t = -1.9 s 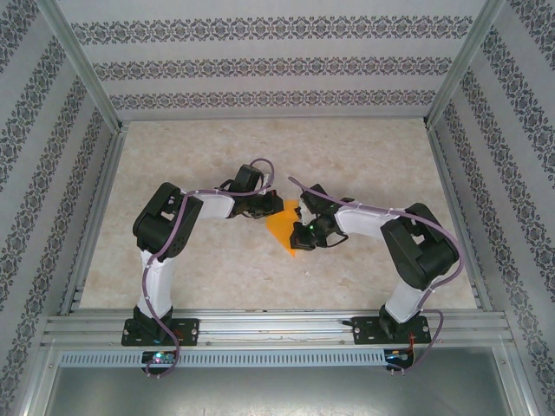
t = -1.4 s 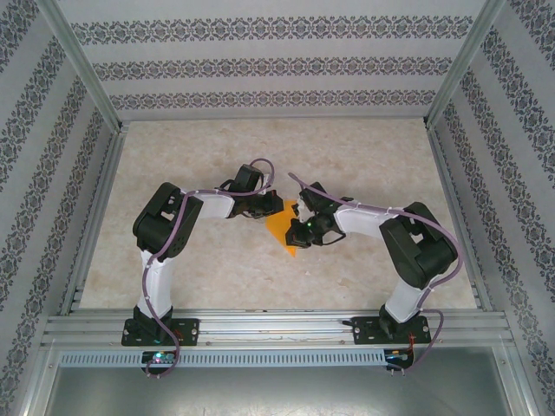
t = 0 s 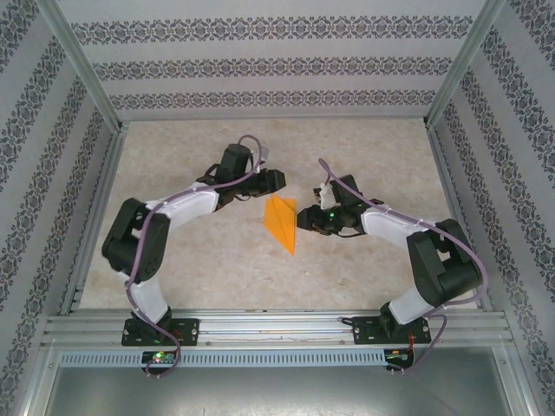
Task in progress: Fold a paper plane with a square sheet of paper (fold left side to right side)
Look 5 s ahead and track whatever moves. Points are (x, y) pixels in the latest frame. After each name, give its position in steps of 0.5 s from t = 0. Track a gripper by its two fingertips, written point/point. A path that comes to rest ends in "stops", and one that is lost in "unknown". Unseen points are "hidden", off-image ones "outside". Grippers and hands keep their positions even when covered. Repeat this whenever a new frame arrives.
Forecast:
orange folded paper: (282, 221) (282, 220) (284, 206) (291, 165) (274, 161) (269, 159) (270, 158) (273, 155) (276, 156) (277, 158) (278, 165)
robot's left gripper: (279, 185)/(286, 183) (249, 188)/(259, 185) (235, 171)/(247, 168) (242, 146)/(248, 148) (260, 152)/(264, 154) (267, 154)/(270, 156) (268, 154)/(269, 154) (268, 150)/(268, 150) (271, 151)/(271, 151) (274, 153)/(275, 153) (258, 150)/(266, 153)
robot's right gripper: (297, 224)/(305, 227) (290, 222)/(294, 224) (292, 205)/(292, 205) (302, 168)/(302, 168) (287, 167)/(287, 167) (282, 167)/(282, 167) (282, 167)/(282, 166) (305, 160)/(308, 158) (287, 185)/(293, 184) (283, 173)/(285, 172) (289, 174)/(289, 174)

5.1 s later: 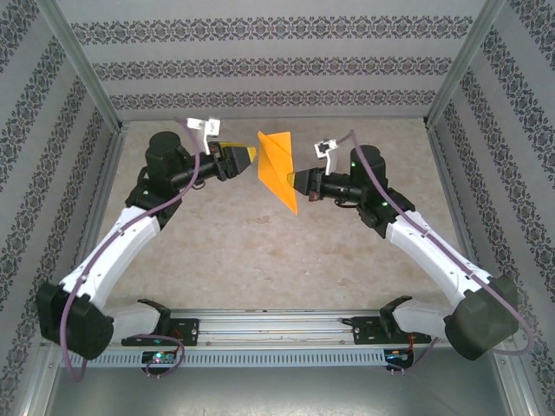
orange folded paper: (278, 166) (290, 198) (297, 211) (298, 213) (299, 213) (299, 213) (299, 213) (299, 213) (295, 215) (289, 217) (288, 223)
robot's left gripper: (246, 147)/(255, 151) (180, 147)/(202, 148) (152, 156)/(177, 153) (178, 160)/(201, 158) (222, 183)/(237, 177) (265, 206)/(277, 199) (280, 205)/(290, 199) (288, 202)/(289, 201) (286, 202)/(286, 202) (280, 205)/(281, 205) (280, 212)/(280, 212)
robot's right gripper: (288, 178)/(288, 178) (290, 203)/(290, 203) (296, 217)/(296, 217) (288, 228)/(305, 221) (309, 215)/(337, 216) (338, 210)/(362, 223) (347, 207)/(368, 221) (349, 209)/(369, 223) (350, 210)/(370, 224) (336, 210)/(353, 222) (307, 220)/(318, 226)

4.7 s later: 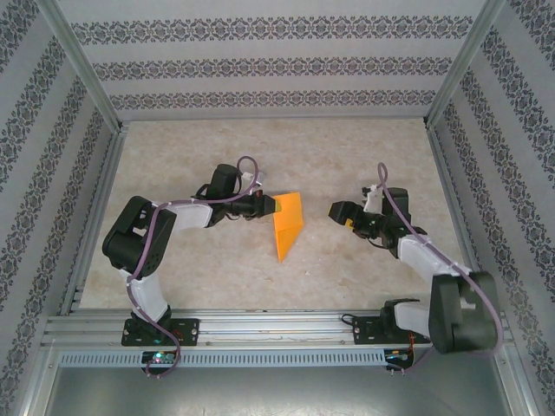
orange folded paper: (288, 222) (289, 224) (289, 227) (289, 229) (287, 235) (282, 233) (287, 234) stops
robot's left gripper: (280, 209)/(280, 209) (280, 213)/(280, 213) (280, 213)/(281, 213) (280, 215)/(280, 215) (278, 221)/(278, 221) (265, 222)/(274, 221) (270, 232)/(283, 243) (285, 249)/(297, 265) (280, 246)/(290, 260) (279, 246)/(284, 252) (279, 249)/(279, 250)
robot's right gripper: (328, 211)/(342, 220) (298, 220)/(308, 225) (291, 216)/(298, 219) (294, 210)/(299, 213) (296, 209)/(296, 209) (297, 211)/(297, 211) (305, 214)/(305, 214) (306, 215)/(306, 215) (306, 215)/(306, 215) (306, 214)/(306, 215) (315, 208)/(318, 212)

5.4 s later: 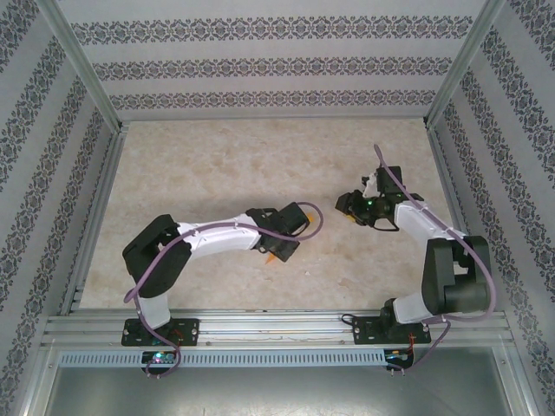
orange folded paper: (290, 233) (297, 230) (304, 227) (308, 225) stops
robot's left gripper: (284, 247)/(284, 248) (302, 248)/(302, 248) (311, 241)/(312, 241) (311, 238)/(311, 238) (312, 236)/(312, 236) (310, 235)/(311, 234) (311, 234)/(311, 234) (308, 237)/(311, 235) (300, 233)/(306, 229) (304, 228)/(307, 226) (304, 228)/(304, 228)
robot's right gripper: (336, 208)/(344, 214) (333, 220)/(341, 226) (325, 223)/(332, 228) (318, 217)/(325, 223) (316, 218)/(322, 224) (313, 217)/(318, 222) stops

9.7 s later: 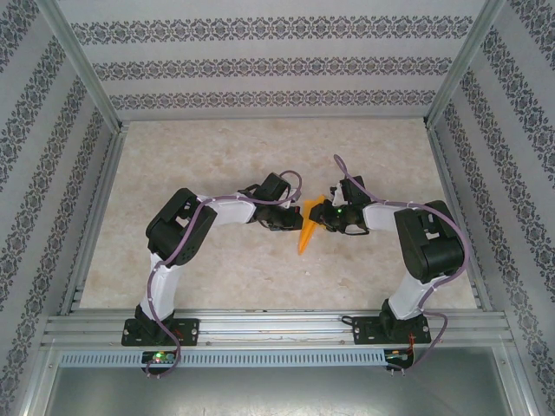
robot's left gripper: (302, 228)/(302, 228) (302, 228)/(302, 228) (302, 228)/(302, 228) (302, 228)/(302, 228) (302, 228)/(302, 228) (302, 228)/(302, 228) (302, 228)/(303, 228) (300, 213)/(303, 213) (306, 229)/(307, 229) (307, 233)/(308, 232) (305, 239)/(306, 239)

